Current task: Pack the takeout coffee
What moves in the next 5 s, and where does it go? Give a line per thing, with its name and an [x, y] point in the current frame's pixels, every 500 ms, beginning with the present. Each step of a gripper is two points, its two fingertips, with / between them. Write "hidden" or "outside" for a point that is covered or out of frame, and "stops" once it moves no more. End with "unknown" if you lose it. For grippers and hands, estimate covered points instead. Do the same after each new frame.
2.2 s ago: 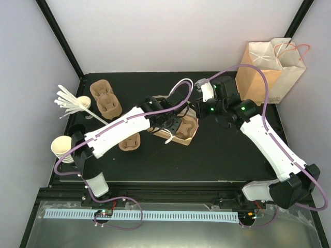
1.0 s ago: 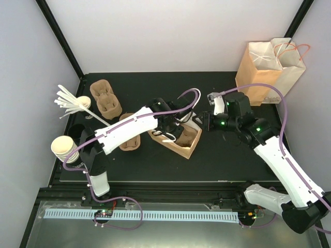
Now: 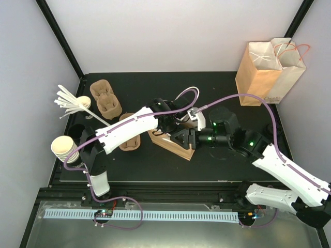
brown paper bag with white handles: [176, 132] [175, 132] [175, 132] [176, 132] [175, 132] [175, 132] [175, 132] [174, 132] [173, 133] [171, 133] [168, 133]
brown pulp cup carrier: [177, 134] hidden hidden [177, 134] [177, 134] [177, 134] [176, 134] [176, 134] hidden [172, 135] [170, 136]
robot's left gripper: [168, 132]/[177, 136] [168, 131]/[176, 136] [168, 130]/[176, 135] [169, 130]/[177, 134] [168, 130]/[177, 134] [168, 130]/[177, 135] [168, 130]/[177, 135] [170, 128]/[178, 132] [168, 134]/[176, 138] [166, 137]/[174, 140] [163, 138]/[171, 141]
robot's right gripper: [171, 138]/[178, 136] [166, 142]/[167, 141] [162, 145]/[167, 143] [178, 139]/[189, 140] [193, 131]/[198, 136] [169, 138]/[174, 144] [166, 140]/[166, 140] [154, 151]/[154, 151] [156, 145]/[156, 145] [180, 117]/[185, 116] [191, 115]/[203, 112]

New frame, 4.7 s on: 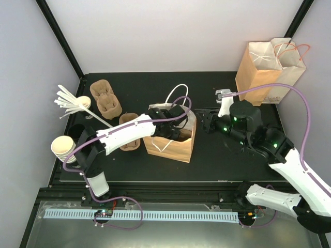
brown paper bag with white handles: [170, 133] [167, 134] [167, 134] [168, 136] [167, 139] [167, 143] [167, 144] [168, 144] [170, 145] [172, 145] [174, 144]
brown pulp cup carrier: [172, 135] [169, 137] [168, 137] [169, 139] [168, 143] [168, 146] [168, 147] [168, 148] [170, 148] hidden hidden
robot's left gripper: [165, 137]/[173, 140] [162, 138]/[171, 141] [161, 138]/[170, 142] [160, 139]/[169, 143] [161, 145]/[169, 150] [158, 149]/[166, 154] [158, 148]/[166, 154] [159, 148]/[166, 155] [160, 150]/[167, 156] [162, 153]/[169, 159] [163, 154]/[170, 160]
robot's right gripper: [195, 111]/[203, 110] [187, 117]/[199, 112] [181, 116]/[189, 110] [186, 116]/[186, 116] [190, 125]/[190, 125] [193, 124]/[197, 122] [190, 106]/[198, 106] [191, 102]/[192, 102] [197, 107]/[197, 107] [202, 108]/[202, 108] [203, 107]/[203, 107]

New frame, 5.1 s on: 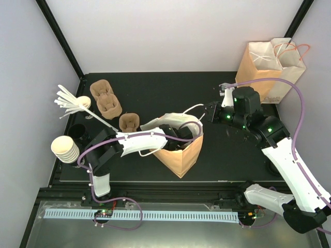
brown paper bag with white handles: [174, 144] [177, 144] [179, 143] [180, 143] [180, 144] [180, 144] [179, 141] [179, 139] [175, 139] [164, 152] [159, 150]
robot's left gripper: [163, 154]/[170, 160] [165, 156]/[173, 162] [167, 156]/[175, 162] [167, 153]/[175, 159] [166, 155]/[175, 161] [167, 157]/[175, 162] [167, 157]/[176, 162] [166, 151]/[182, 160] [168, 135]/[186, 145] [158, 112]/[177, 124] [169, 113]/[183, 122]

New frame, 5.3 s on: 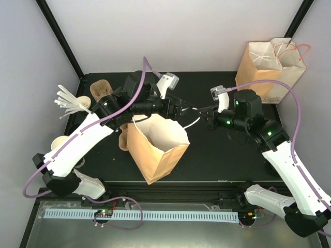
brown paper bag with white handles: [157, 148] [163, 153] [170, 148] [186, 141] [193, 140] [190, 148] [184, 158] [185, 157] [190, 147] [186, 117] [197, 102]
brown pulp cup carrier: hidden [162, 160] hidden [190, 140] [191, 140] [191, 144] hidden hidden [191, 146] [188, 127] hidden
robot's left gripper: [176, 99]/[191, 106] [180, 87]/[187, 93] [149, 54]/[162, 63] [147, 94]/[165, 106] [153, 117]/[168, 127] [158, 138]/[173, 146] [157, 143]/[171, 151] [148, 138]/[162, 147] [129, 134]/[147, 134] [115, 134]/[133, 130] [112, 130]/[131, 126]
robot's right gripper: [197, 111]/[197, 111] [194, 116]/[194, 116] [203, 114]/[203, 114] [199, 107]/[199, 107] [198, 112]/[198, 112] [198, 119]/[198, 119] [198, 146]/[198, 146] [198, 148]/[198, 148] [201, 115]/[201, 115] [199, 78]/[199, 78] [205, 70]/[211, 70]

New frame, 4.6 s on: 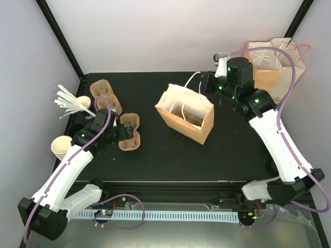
brown paper bag with white handles: [186, 113] [199, 100] [197, 102] stops
stack of paper cups: [68, 152] [68, 152] [68, 152] [68, 152] [68, 152] [68, 152] [68, 152] [68, 152] [68, 152] [69, 145] [67, 144]
robot's left gripper: [114, 134]/[133, 129] [111, 129]/[130, 125] [100, 127]/[114, 124] [82, 127]/[92, 122] [66, 120]/[84, 111] [57, 142]/[69, 128] [64, 142]/[71, 132] [64, 139]/[67, 134] [65, 140]/[67, 137] [61, 134]/[61, 133] [58, 134]/[58, 134]
robot's right gripper: [200, 75]/[200, 75] [206, 69]/[213, 70] [203, 76]/[211, 75] [192, 103]/[198, 101] [192, 107]/[197, 104] [190, 112]/[195, 109] [191, 114]/[195, 111] [191, 113]/[195, 110] [191, 114]/[195, 111] [191, 114]/[195, 111] [170, 127]/[173, 123]

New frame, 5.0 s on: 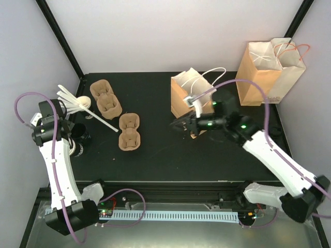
stack of paper cups: [67, 144] [75, 156] [84, 153] [92, 151] [100, 148] [102, 146] [99, 144] stops
single black paper cup: hidden [69, 153] [77, 150] [86, 147] [94, 144] [96, 141] [94, 139] [92, 137] [92, 138] [90, 135] [92, 121]
robot's left gripper: [58, 134]/[58, 134] [66, 143]/[67, 143] [74, 145]/[74, 144] [90, 139]/[91, 139] [98, 133]/[98, 133] [99, 131]/[99, 131] [98, 130]/[98, 129] [95, 128]/[96, 128] [96, 127]/[96, 126] [91, 125]/[92, 125] [91, 114]/[91, 114]
robot's right gripper: [171, 126]/[174, 122] [115, 144]/[121, 133] [92, 156]/[95, 138] [104, 158]/[109, 139] [103, 150]/[109, 131] [98, 147]/[103, 130] [95, 144]/[100, 130] [95, 142]/[99, 130] [99, 147]/[103, 135] [102, 148]/[107, 135] [109, 132]/[116, 118]

